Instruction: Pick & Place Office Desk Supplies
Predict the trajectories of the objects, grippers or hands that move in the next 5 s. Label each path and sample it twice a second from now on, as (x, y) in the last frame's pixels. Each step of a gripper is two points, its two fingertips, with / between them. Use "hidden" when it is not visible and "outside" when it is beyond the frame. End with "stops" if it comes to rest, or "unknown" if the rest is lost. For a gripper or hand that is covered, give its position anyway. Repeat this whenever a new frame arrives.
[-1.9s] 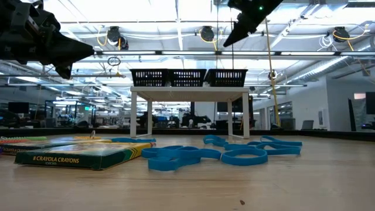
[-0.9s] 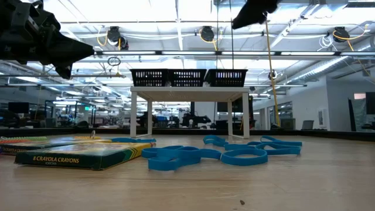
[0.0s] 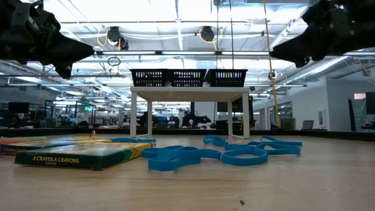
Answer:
robot's left gripper: (94, 52)/(92, 49) (94, 52)/(92, 49) (94, 49)/(92, 45) (95, 52)/(94, 48) (99, 65)/(97, 52) (99, 76)/(96, 50) (127, 66)/(123, 38) (87, 135)/(89, 118) (97, 137)/(98, 128) (117, 125)/(109, 114) (112, 152)/(100, 141)
robot's right gripper: (274, 47)/(272, 51) (293, 30)/(287, 35) (297, 39)/(292, 43) (297, 52)/(293, 56) stops

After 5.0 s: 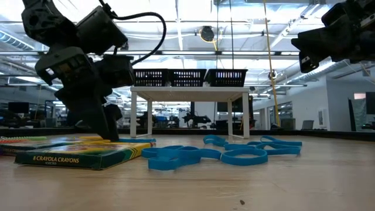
Crayola crayon box: (47, 147) (48, 145) (47, 139) (46, 131) (80, 123) (117, 113) (131, 95) (135, 79) (143, 75) (152, 75) (159, 74)
robot's left gripper: (112, 152)/(100, 141) (107, 151)/(101, 144) (104, 150)/(100, 146) (106, 149)/(105, 149) (122, 139)/(121, 139) (142, 80)/(142, 80) (149, 55)/(149, 55) (151, 39)/(151, 39) (149, 46)/(149, 46) (160, 50)/(160, 50) (179, 31)/(179, 31)
robot's right gripper: (297, 53)/(293, 56) (297, 52)/(293, 56) (297, 52)/(293, 56) (297, 52)/(293, 56) (297, 52)/(293, 56) (297, 52)/(293, 56) (297, 52)/(293, 56) (297, 32)/(292, 36) (284, 45)/(281, 49) (261, 38)/(257, 48) (220, 49)/(218, 59)

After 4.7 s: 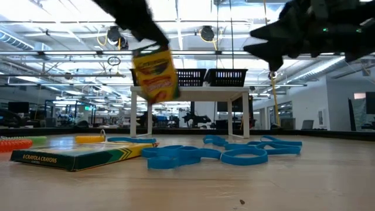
Crayola crayon box: (155, 74) (161, 74) (167, 73) (169, 75) (169, 75) (169, 75) (169, 76) (194, 49) (223, 42) (236, 38) (235, 34)
robot's left gripper: (169, 41)/(169, 41) (179, 36)/(179, 36) (180, 41)/(180, 41) (179, 41)/(179, 41) (179, 41)/(179, 41) (180, 41)/(180, 41) (184, 19)/(183, 18) (142, 5)/(141, 3) (112, 22)/(110, 19) (99, 32)/(98, 30) (90, 40)/(88, 37)
robot's right gripper: (246, 38)/(241, 50) (206, 47)/(205, 58) (192, 50)/(191, 65) (178, 49)/(177, 61) (178, 54)/(178, 61) (178, 58)/(178, 59) (179, 60)/(179, 61) (203, 32)/(202, 33) (233, 30)/(233, 31) (244, 25)/(243, 26) (243, 23)/(243, 24)

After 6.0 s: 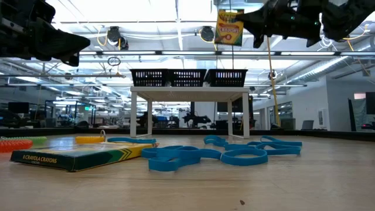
Crayola crayon box: (230, 28) (228, 47) (227, 59) (228, 62) (228, 64) (227, 67) (227, 72) hidden hidden hidden hidden
robot's right gripper: (237, 19)/(236, 20) (233, 45)/(233, 45) (233, 49)/(233, 50) (233, 50)/(233, 51) (234, 55)/(233, 56) (234, 52)/(233, 55) (230, 50)/(231, 53) (230, 49)/(231, 52) (240, 18)/(236, 24) outside (280, 14)/(278, 15)

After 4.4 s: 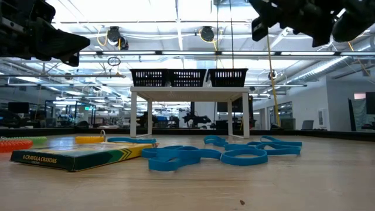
robot's left gripper: (89, 42)/(87, 41) (89, 42)/(87, 41) (89, 42)/(87, 41) (89, 40)/(87, 39) (89, 40)/(87, 39) (89, 39)/(87, 38) (92, 26)/(90, 24) (101, 42)/(100, 39) (107, 63)/(105, 47) (123, 55)/(118, 31) (139, 82)/(136, 57)
robot's right gripper: outside (278, 3)/(275, 6) (290, 19)/(290, 19) (291, 26)/(291, 26) (287, 50)/(287, 50) (292, 58)/(292, 58) (297, 54)/(297, 54) (298, 49)/(298, 49) (297, 51)/(297, 51) stops

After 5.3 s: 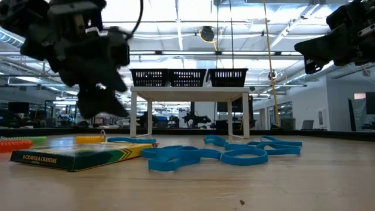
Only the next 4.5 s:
Crayola crayon box: (84, 155) (84, 155) (80, 156) (79, 156) (79, 156) (84, 156) (93, 155) (129, 127) (163, 97) (165, 83)
blue rubber band: (174, 162) (174, 162) (174, 162) (174, 162) (174, 162) (174, 162) (174, 162) (182, 157) (190, 152) (189, 152)
blue rubber band: (179, 152) (179, 152) (179, 152) (179, 152) (179, 152) (181, 152) (183, 152) (203, 150) (221, 147) (220, 147)
robot's left gripper: (126, 119)/(125, 95) (116, 151)/(119, 131) (106, 152)/(103, 128) (109, 153)/(107, 130) (110, 150)/(107, 136) (111, 145)/(110, 142) (113, 144)/(113, 143) (133, 113)/(133, 112) (143, 59)/(142, 59) (150, 48)/(150, 48)

